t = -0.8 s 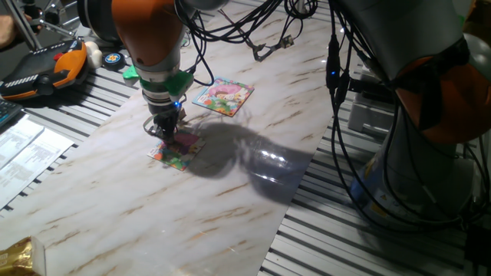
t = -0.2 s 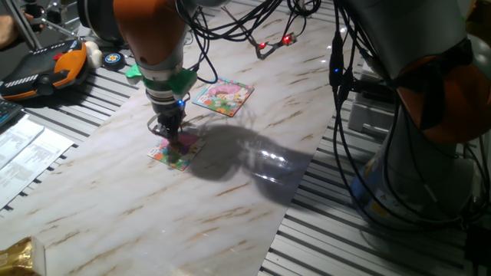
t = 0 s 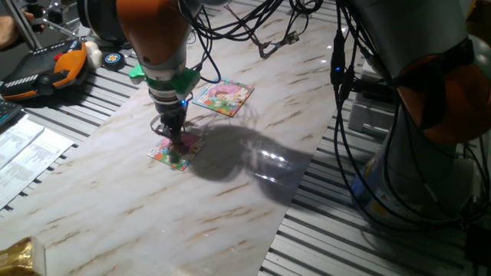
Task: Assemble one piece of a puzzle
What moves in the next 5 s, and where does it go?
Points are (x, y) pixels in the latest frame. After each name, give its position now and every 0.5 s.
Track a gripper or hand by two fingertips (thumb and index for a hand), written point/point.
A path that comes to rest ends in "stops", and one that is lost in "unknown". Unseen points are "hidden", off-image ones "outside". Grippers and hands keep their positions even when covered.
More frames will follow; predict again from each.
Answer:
human hand: (38, 29)/(32, 16) (40, 30)/(33, 17) (41, 30)/(34, 18) (41, 30)/(34, 18) (39, 29)/(33, 17) (39, 30)/(32, 18) (38, 31)/(31, 20) (37, 31)/(31, 20) (34, 19)/(27, 10) (38, 9)/(29, 3) outside
gripper: (176, 140)/(176, 140) (178, 142)/(178, 142) (178, 143)/(178, 143) (178, 143)/(178, 143) (176, 140)/(176, 140) (174, 142)/(174, 142) (174, 145)/(174, 145) (174, 145)/(174, 145) (174, 133)/(174, 133) (178, 109)/(178, 109) (181, 90)/(181, 90)

